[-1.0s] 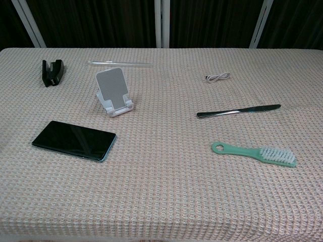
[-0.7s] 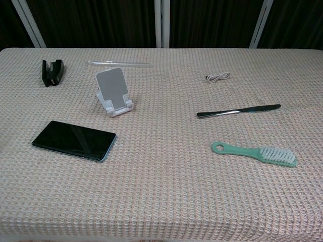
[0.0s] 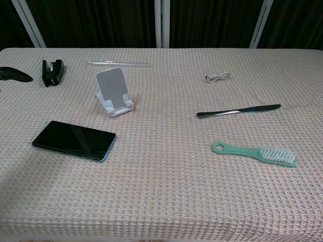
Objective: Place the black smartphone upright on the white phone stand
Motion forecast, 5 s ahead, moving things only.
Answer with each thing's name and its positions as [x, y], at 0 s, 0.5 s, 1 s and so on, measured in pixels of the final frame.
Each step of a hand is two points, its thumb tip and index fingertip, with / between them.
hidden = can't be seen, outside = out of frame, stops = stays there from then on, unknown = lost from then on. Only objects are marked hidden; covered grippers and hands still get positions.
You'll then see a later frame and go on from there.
black smartphone: [75, 141] [75, 141] [75, 141] [76, 140] [74, 140] [73, 138] [72, 135] [69, 123] [44, 33] [84, 39] [111, 63]
five-fingered robot hand: [0, 118]/[33, 80] [60, 157]/[87, 120] [56, 155]/[85, 120] [56, 153]/[86, 121] [56, 153]/[82, 125] [56, 151]/[80, 125] [55, 149]/[79, 121] [52, 139]/[76, 109] [24, 49]/[55, 19] [63, 45]/[100, 25] [89, 60]/[127, 54]

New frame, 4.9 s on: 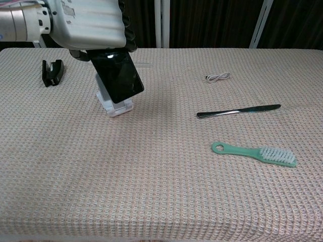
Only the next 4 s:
black smartphone: [112, 62] [109, 67] [109, 73] [112, 72] [109, 73] stops
five-fingered robot hand: [90, 59]/[127, 52] [88, 63]/[126, 62] [90, 67]/[127, 68] [93, 66]/[130, 68] [91, 68]/[127, 69] [88, 69]/[124, 70] [83, 72]/[139, 71] [69, 70]/[135, 47] outside

